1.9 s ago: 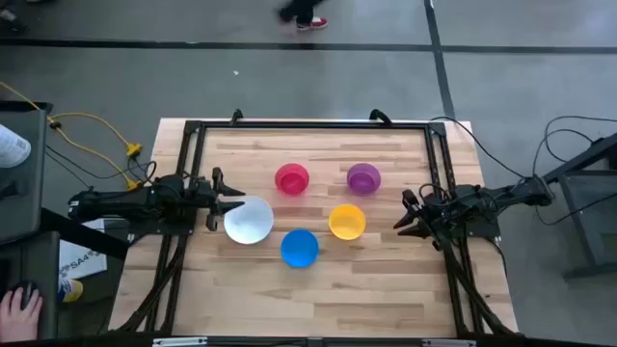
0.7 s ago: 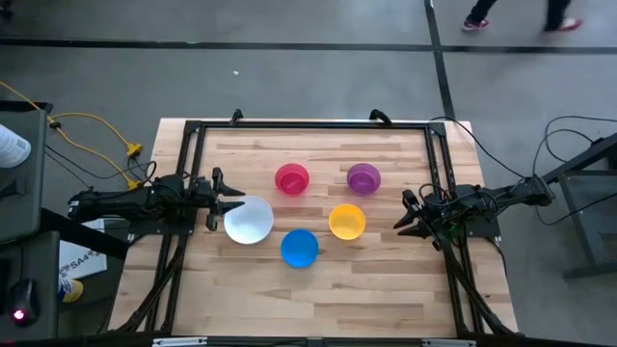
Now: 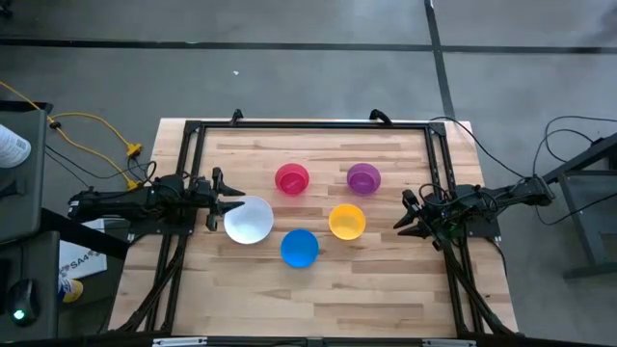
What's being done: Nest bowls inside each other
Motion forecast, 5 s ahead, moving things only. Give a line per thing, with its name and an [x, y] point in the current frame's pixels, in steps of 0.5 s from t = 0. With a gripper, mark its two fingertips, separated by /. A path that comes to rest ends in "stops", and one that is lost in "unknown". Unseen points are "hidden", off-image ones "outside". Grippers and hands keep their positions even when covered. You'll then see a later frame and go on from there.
robot's left gripper: [245, 197]/[245, 205] [245, 196]/[245, 204] [244, 193]/[243, 201] [261, 184]/[262, 192] [289, 189]/[289, 197] [292, 192]/[293, 200] [293, 189]/[293, 196] [292, 186]/[291, 193] [288, 190]/[287, 197] stops

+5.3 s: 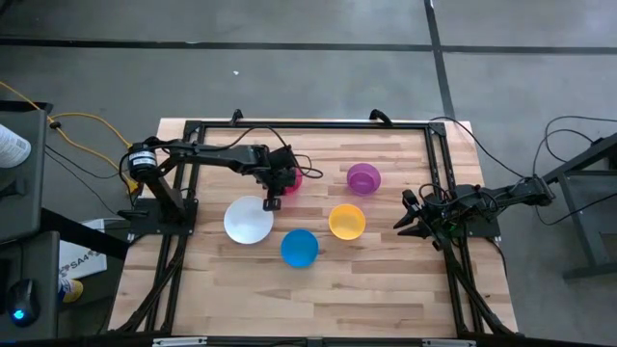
pink bowl: [285, 178] [279, 178] [272, 178] [262, 186] [247, 208] [245, 216] [248, 215] stops
robot's left gripper: [286, 194]/[286, 194] [287, 185]/[287, 185] [283, 185]/[283, 185] [268, 210]/[268, 210] [253, 228]/[253, 228] [251, 234]/[251, 234] [258, 232]/[258, 232] [257, 231]/[258, 234] [255, 229]/[256, 232] [255, 229]/[256, 232] [269, 228]/[269, 231]

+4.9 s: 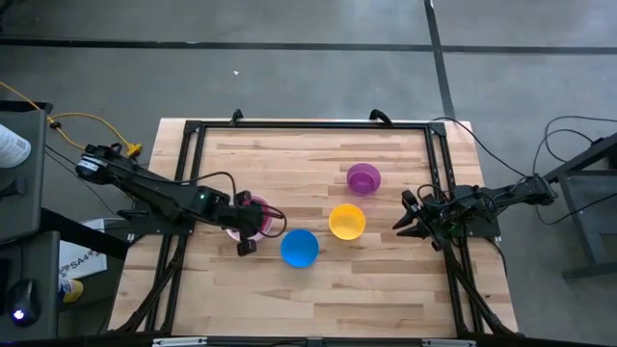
robot's left gripper: [264, 226]/[264, 229] [280, 231]/[280, 234] [289, 242]/[288, 245] [290, 249]/[289, 253] [289, 253]/[286, 263] [295, 256]/[293, 266] [300, 260]/[297, 270] [296, 262]/[294, 271] stops

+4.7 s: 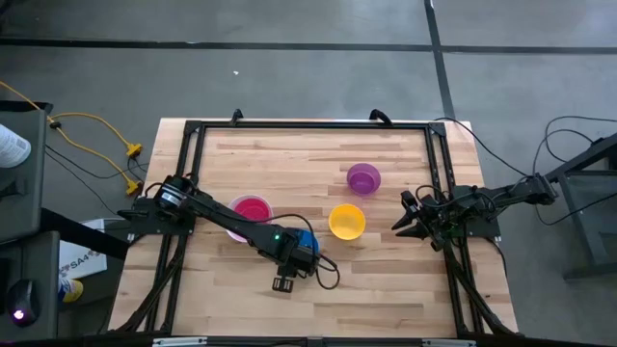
blue bowl: [300, 248] [300, 248] [299, 247] [299, 246] [295, 233] [283, 218] [266, 214] [251, 212] stops
robot's left gripper: [296, 263]/[295, 269] [296, 264]/[295, 268] [296, 265]/[295, 267] [296, 265]/[296, 265] [298, 253]/[298, 253] [287, 233]/[287, 233] [272, 227]/[272, 227] [256, 228]/[256, 228] [255, 231]/[255, 232] [254, 232]/[255, 234] [253, 225]/[254, 228]

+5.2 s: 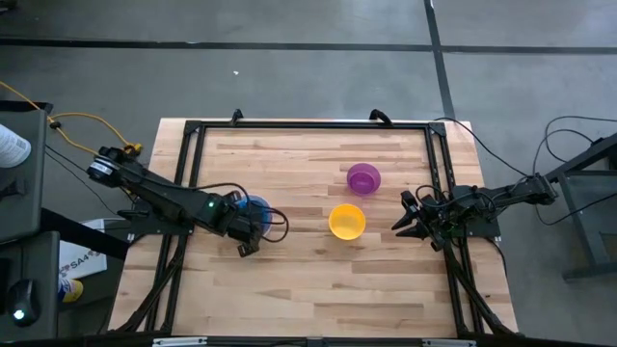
robot's right gripper: [395, 235]/[392, 230] [395, 235]/[392, 230] [395, 235]/[392, 230] [395, 235]/[392, 230] [395, 235]/[392, 230] [395, 235]/[392, 230] [394, 226]/[391, 221] [389, 186]/[390, 180] [376, 192]/[377, 187] [371, 191]/[371, 186] [368, 197]/[366, 191]

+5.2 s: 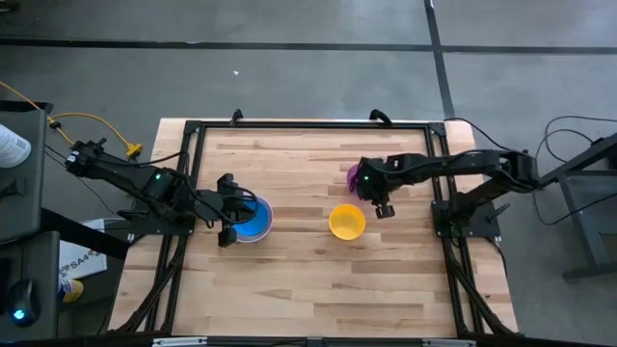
purple bowl: [363, 179] [363, 179] [363, 179] [363, 179] [363, 179] [363, 179] [360, 176] [339, 173] [315, 202] [307, 217] [302, 226]
robot's left gripper: [255, 212]/[255, 215] [255, 212]/[255, 215] [254, 212]/[254, 215] [253, 216]/[253, 218] [253, 216]/[253, 218] [253, 216]/[253, 218] [253, 216]/[253, 218] [249, 221]/[249, 223] stops
robot's right gripper: [368, 198]/[367, 193] [367, 195]/[366, 190] [366, 198]/[365, 193] [365, 196]/[364, 191] [366, 196]/[366, 191] [366, 194]/[366, 193] [366, 188]/[366, 188] [343, 188]/[343, 188] [321, 217]/[321, 217] [312, 229]/[312, 229] [316, 246]/[316, 246]

